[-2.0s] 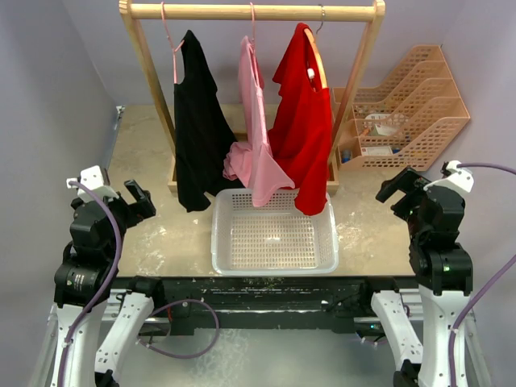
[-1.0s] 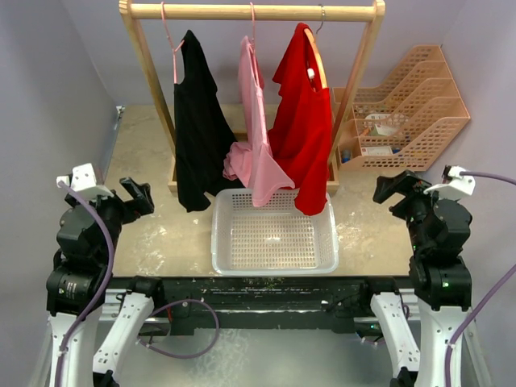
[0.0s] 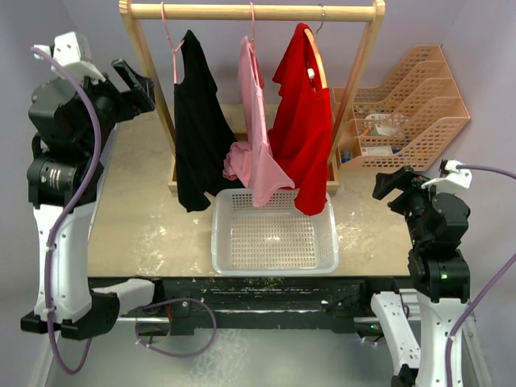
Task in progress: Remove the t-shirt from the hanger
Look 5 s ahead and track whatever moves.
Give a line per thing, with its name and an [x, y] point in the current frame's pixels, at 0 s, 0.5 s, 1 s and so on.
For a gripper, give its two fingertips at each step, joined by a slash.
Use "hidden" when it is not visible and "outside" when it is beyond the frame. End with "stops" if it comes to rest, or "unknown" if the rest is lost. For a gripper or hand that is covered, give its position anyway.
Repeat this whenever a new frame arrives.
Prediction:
black t-shirt: [202, 133] [202, 133] [202, 133] [202, 133] [201, 133] [198, 131] [197, 128] [195, 126] [188, 144] [180, 158] [173, 165]
pink wire hanger: [177, 69] [177, 69] [177, 69] [177, 69] [178, 69] [179, 71] [178, 70] [171, 71] [163, 95] [153, 119] [141, 132]
robot's left gripper: [119, 87]/[153, 79] [151, 67]/[173, 64] [162, 60]/[183, 57] [171, 59]/[190, 57] [176, 57]/[187, 56] [181, 53]/[181, 53] [180, 50]/[180, 50] [170, 45]/[170, 45] [163, 76]/[163, 76] [152, 104]/[152, 104] [137, 113]/[137, 113]
robot's right gripper: [379, 173]/[407, 184] [377, 172]/[404, 182] [374, 171]/[400, 179] [374, 169]/[400, 177] [370, 169]/[395, 177] [367, 170]/[391, 177] [366, 170]/[389, 176] [365, 168]/[388, 173] [366, 166]/[387, 170] [365, 141]/[388, 143] [326, 100]/[350, 97]

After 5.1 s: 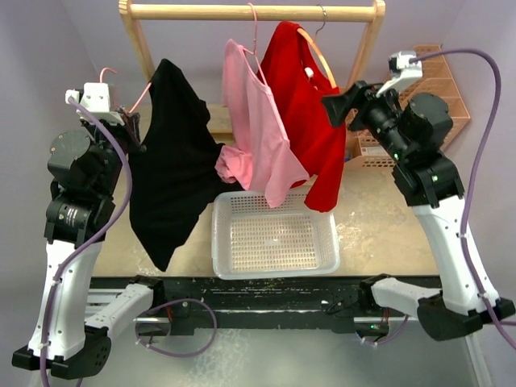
black t-shirt: [173, 165] [155, 149] [131, 139] [149, 175] [173, 190] [174, 195] [173, 199] [173, 202] stops
pink wire hanger: [139, 133] [112, 118] [72, 111] [118, 132] [158, 148] [158, 154] [159, 156] [159, 158] [161, 160] stops
robot's left gripper: [136, 113]/[136, 113] [107, 84]/[107, 84] [67, 83]/[67, 83] [116, 104]/[116, 104] [160, 131]/[160, 131] [158, 138]/[158, 138] [159, 140]/[159, 140] [159, 141]/[159, 141] stops
robot's right gripper: [324, 97]/[348, 94] [313, 54]/[339, 48] [304, 42]/[332, 33] [284, 69]/[307, 58] [213, 103]/[236, 85] [193, 130]/[215, 115] [183, 132]/[206, 117] [177, 136]/[199, 123] [178, 130]/[200, 118] [177, 130]/[200, 120] [186, 126]/[201, 119]

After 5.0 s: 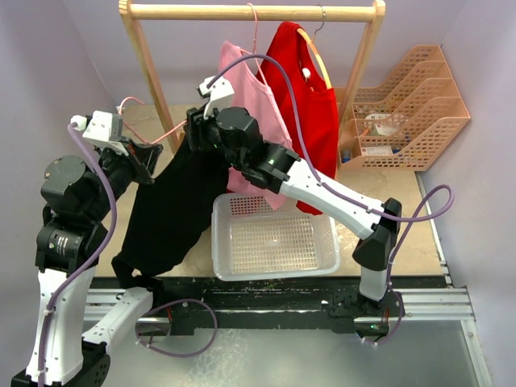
black t-shirt: [173, 203] [173, 205] [175, 202] [176, 202] [178, 204] [184, 197] [183, 203] [178, 211] [196, 210] [199, 214] [199, 214]
pink wire hanger: [162, 161] [165, 163] [164, 163] [164, 164] [164, 170] [169, 178] [166, 175] [163, 144] [175, 105] [170, 58] [167, 53]
robot's left gripper: [162, 144]/[162, 144] [164, 146]/[164, 146] [164, 146]/[164, 146] [164, 146]/[164, 146] [165, 155]/[165, 155] [173, 168]/[173, 168] [167, 170]/[167, 170] [157, 134]/[157, 134] [169, 94]/[169, 94] [168, 41]/[168, 41] [164, 39]/[164, 39]
robot's right gripper: [185, 126]/[201, 119] [190, 132]/[204, 126] [192, 129]/[211, 121] [195, 128]/[207, 124] [210, 119]/[210, 119] [234, 102]/[234, 102] [228, 120]/[228, 120] [214, 146]/[214, 146] [220, 135]/[220, 135] [217, 152]/[217, 152] [214, 152]/[214, 152]

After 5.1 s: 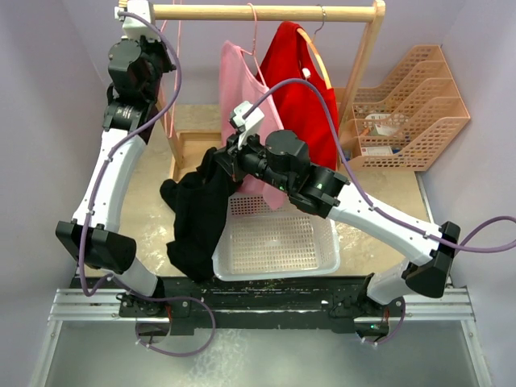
black t-shirt: [199, 214] [199, 213] [202, 199] [231, 152] [312, 158] [310, 186] [268, 199] [268, 228] [267, 242] stops
pink wire hanger: [166, 52] [161, 66] [159, 73] [160, 74] [162, 72] [157, 69] [162, 71] [159, 71] stops
robot's left gripper: [163, 39]/[163, 39] [158, 59]/[171, 58] [114, 61]/[154, 56] [76, 74]/[120, 67] [86, 83]/[128, 76] [105, 90]/[143, 84] [133, 82]/[169, 83] [204, 66]/[236, 76] [236, 53]/[271, 58] [237, 58]/[266, 60] [239, 60]/[257, 61]
robot's right gripper: [214, 153]/[214, 153] [214, 153]/[214, 153] [213, 132]/[213, 132] [256, 48]/[256, 48] [356, 39]/[356, 39] [305, 69]/[305, 69] [274, 125]/[274, 125] [261, 172]/[287, 154] [269, 172]/[294, 156] [268, 173]/[293, 157] [265, 176]/[290, 160]

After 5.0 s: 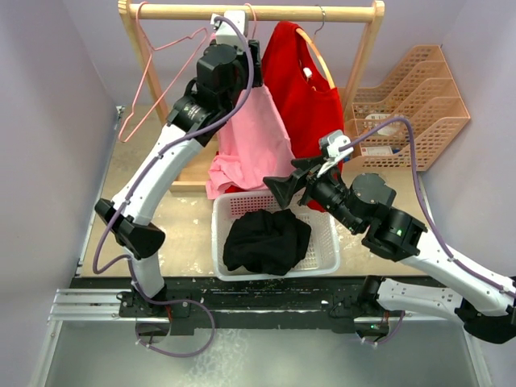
pink t-shirt: [249, 131] [237, 135] [236, 127] [236, 119] [220, 120] [209, 133] [205, 151] [203, 162] [203, 168] [205, 172] [213, 172]
pink wire hanger: [253, 76] [242, 73] [239, 70] [235, 67] [212, 61] [201, 80] [198, 108] [201, 119] [203, 125] [204, 132] [209, 140]
robot's left gripper: [239, 60]/[259, 61] [232, 60]/[243, 60] [235, 59]/[236, 60] [237, 58]/[237, 58] [206, 38]/[206, 38] [203, 69]/[203, 69] [186, 94]/[186, 94] [194, 106]/[194, 106] [195, 112]/[195, 112] [193, 122]/[193, 122] [197, 139]/[197, 139]
robot's right gripper: [265, 176]/[290, 160] [263, 178]/[288, 162] [263, 178]/[287, 163] [263, 179]/[287, 164] [262, 179]/[286, 164] [256, 167]/[282, 154] [226, 129]/[256, 117] [221, 113]/[248, 104] [220, 106]/[241, 100] [240, 95]/[240, 95] [271, 74]/[271, 74]

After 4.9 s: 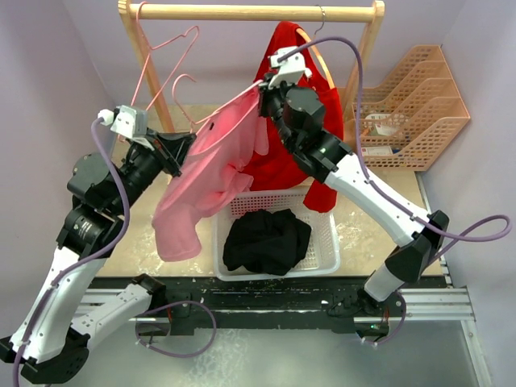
pink t-shirt: [210, 173] [222, 168] [226, 183] [231, 189] [315, 161] [356, 170] [287, 178] [289, 210] [293, 238] stops
pink wire hanger: [207, 138] [214, 145] [224, 130] [220, 96] [212, 87] [212, 87] [214, 88] [220, 86] [221, 74] [219, 65] [203, 56]
robot's left gripper: [194, 133]/[194, 133] [201, 149]/[201, 149] [211, 135]/[211, 135] [212, 99]/[212, 99] [205, 88]/[205, 88] [205, 89]/[205, 89] [207, 90]/[207, 90] [215, 88]/[215, 88] [218, 71]/[218, 71] [217, 61]/[217, 61] [200, 50]/[200, 50]
robot's right gripper: [261, 81]/[261, 81] [274, 78]/[274, 78] [266, 110]/[266, 110] [264, 133]/[264, 133] [351, 68]/[351, 68] [374, 50]/[374, 50] [295, 86]/[295, 86] [295, 157]/[295, 157] [282, 213]/[284, 212] [281, 207]/[303, 199] [284, 207]/[306, 199]

